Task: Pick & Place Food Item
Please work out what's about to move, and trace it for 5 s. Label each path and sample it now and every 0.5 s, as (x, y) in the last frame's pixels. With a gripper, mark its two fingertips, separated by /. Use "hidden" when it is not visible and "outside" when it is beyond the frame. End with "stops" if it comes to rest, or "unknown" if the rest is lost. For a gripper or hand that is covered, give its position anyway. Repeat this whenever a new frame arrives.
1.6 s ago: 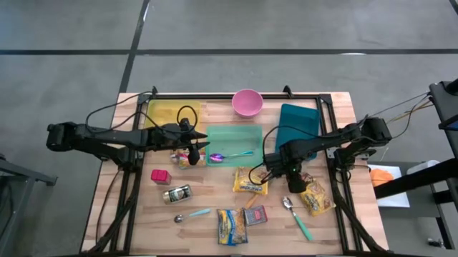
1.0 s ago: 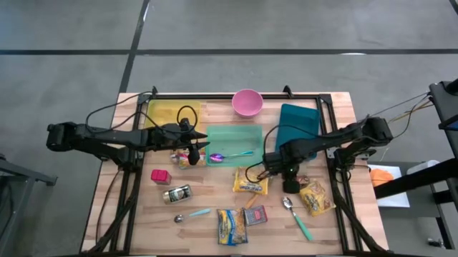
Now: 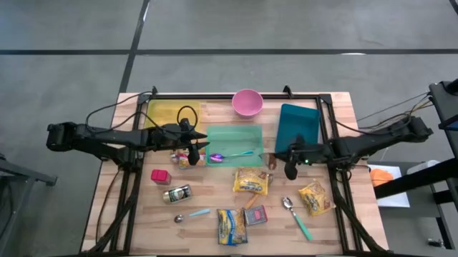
small brown snack packet: (272, 161) (281, 143) (291, 125) (292, 120) (291, 120) (288, 118) (290, 119) (289, 118) (288, 116) stops
robot's right gripper: (274, 155)/(274, 155) (284, 134)/(284, 134) (296, 120)/(296, 120) (298, 118)/(298, 118) (294, 116)/(294, 116) (290, 115)/(290, 115) stops

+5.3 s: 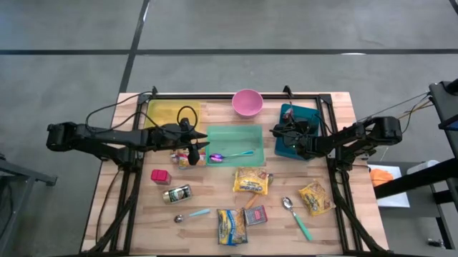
robot's right gripper: (289, 116)/(289, 116) (286, 117)/(287, 117) (280, 115)/(288, 114) (273, 116)/(281, 114) (266, 131)/(273, 124) (275, 166)/(278, 156) (293, 192)/(297, 182) (297, 198)/(302, 190) (301, 195)/(305, 186) (299, 192)/(300, 190) (300, 191)/(300, 191)

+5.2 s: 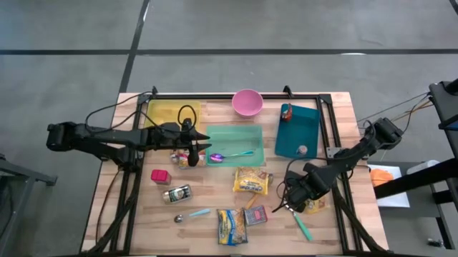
yellow pasta bag: (312, 197) hidden (285, 181) (280, 173) (274, 162) (270, 155) (268, 154) (265, 152) (261, 153) (254, 157) (253, 160)
robot's left gripper: (210, 138)/(212, 145) (210, 138)/(212, 145) (211, 136)/(213, 143) (213, 134)/(214, 141) (215, 141)/(216, 149) (223, 153)/(224, 162) (236, 153)/(241, 171) (244, 150)/(251, 170) (246, 148)/(254, 167) (247, 148)/(255, 167) (246, 153)/(252, 170)
robot's right gripper: (298, 188)/(298, 188) (293, 183)/(293, 183) (283, 173)/(283, 173) (277, 164)/(277, 164) (275, 152)/(275, 152) (273, 151)/(273, 151) (273, 147)/(273, 147) (268, 145)/(268, 145) (263, 146)/(263, 146) (253, 152)/(253, 152) (249, 155)/(249, 155)

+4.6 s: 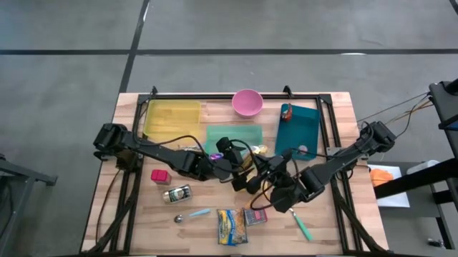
yellow pasta bag: (253, 158) (253, 160) (253, 161) (252, 161) (249, 161) (240, 152) (223, 136) (199, 117) (190, 110) stops
robot's left gripper: (246, 148)/(254, 167) (246, 155)/(251, 169) (247, 158)/(250, 166) (246, 159)/(249, 166) (245, 158)/(247, 165) (237, 153)/(239, 160) (213, 128)/(217, 135) (190, 115)/(195, 120) (185, 113)/(190, 116) (186, 111)/(191, 113) (184, 114)/(190, 116)
robot's right gripper: (251, 154)/(251, 154) (249, 156)/(249, 156) (248, 157)/(248, 157) (248, 157)/(248, 157) (246, 158)/(249, 156) (243, 162)/(252, 152) (254, 159)/(263, 150) (264, 169)/(272, 160) (271, 168)/(278, 159) (271, 164)/(278, 155) (271, 163)/(277, 154)

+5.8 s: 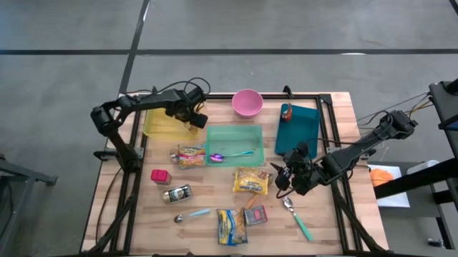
robot's left gripper: (187, 121)/(193, 123) (188, 121)/(193, 123) (186, 121)/(194, 124) (186, 121)/(195, 125) (184, 119)/(192, 123) (181, 113)/(190, 117) (188, 136)/(194, 145) (181, 163)/(183, 174) (180, 175)/(183, 187) (170, 188)/(173, 200) (170, 189)/(172, 200)
robot's right gripper: (271, 163)/(277, 154) (271, 164)/(277, 154) (271, 164)/(277, 154) (271, 164)/(277, 154) (271, 165)/(276, 155) (270, 165)/(276, 155) (270, 165)/(276, 155) (270, 165)/(276, 155) (270, 166)/(276, 156) (270, 166)/(276, 157) (266, 174)/(269, 163)

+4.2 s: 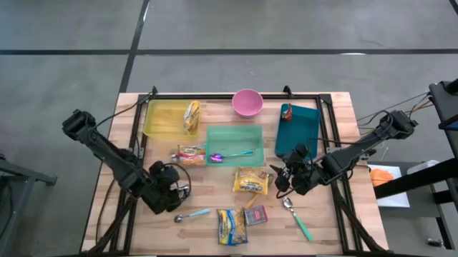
silver labelled can: (177, 194) (177, 194) (177, 194) (177, 194) (177, 194) (177, 194) hidden (190, 195) (218, 188) (227, 179) (230, 177)
robot's left gripper: (177, 181)/(182, 191) (171, 188)/(173, 200) (171, 188)/(173, 200) (175, 186)/(178, 201) (178, 186)/(179, 204) (178, 188)/(179, 203) (180, 192)/(182, 204) (193, 195)/(197, 206) (217, 188)/(220, 199) (225, 180)/(227, 190) (227, 180)/(229, 189)
robot's right gripper: (270, 166)/(276, 156) (270, 168)/(275, 158) (265, 175)/(269, 164) (265, 175)/(269, 164) (265, 175)/(269, 164) (264, 179)/(266, 167) (264, 181)/(266, 169) (261, 186)/(260, 173) (252, 191)/(252, 181) (246, 191)/(246, 183) (245, 192)/(243, 184)

